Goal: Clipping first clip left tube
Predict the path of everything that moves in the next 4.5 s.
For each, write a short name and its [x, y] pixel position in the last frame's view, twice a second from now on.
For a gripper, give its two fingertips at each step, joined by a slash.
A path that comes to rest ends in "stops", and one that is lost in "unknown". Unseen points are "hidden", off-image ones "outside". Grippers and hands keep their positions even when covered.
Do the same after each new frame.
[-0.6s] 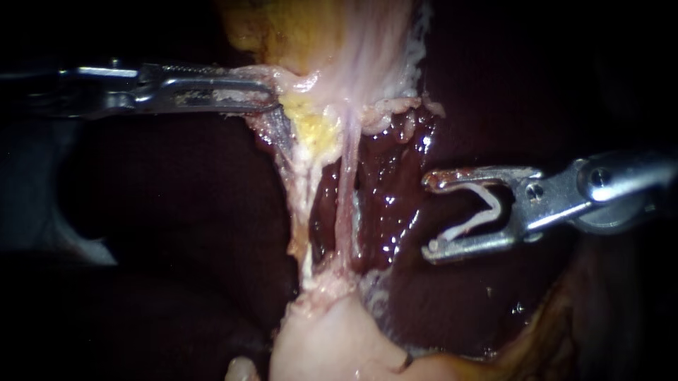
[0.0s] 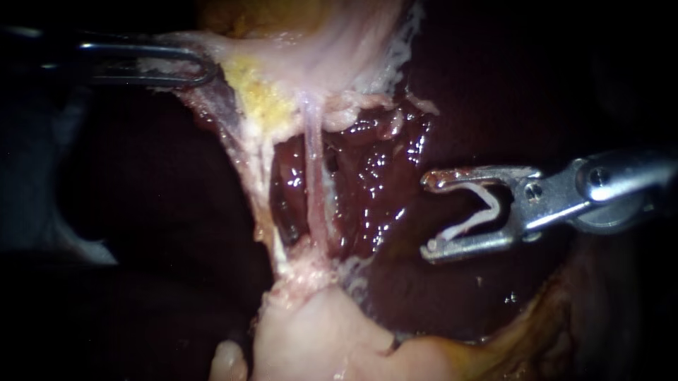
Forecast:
white surgical clip: [471, 210] [410, 230] [349, 250] [321, 257] [293, 270] [252, 283] [236, 289] [218, 307] stops
gallbladder with two tubes: [290, 87] [290, 87] [290, 87] [290, 87] [290, 87] [289, 90] [287, 92] [283, 99] stops
right gripper: [423, 181]/[423, 253] [363, 203]/[362, 274] [304, 225]/[302, 294] [280, 233]/[279, 299] [254, 250]/[252, 311] [213, 261]/[210, 323] [201, 271]/[195, 329] [183, 289]/[173, 347] [184, 292]/[176, 332] [184, 300]/[182, 310]

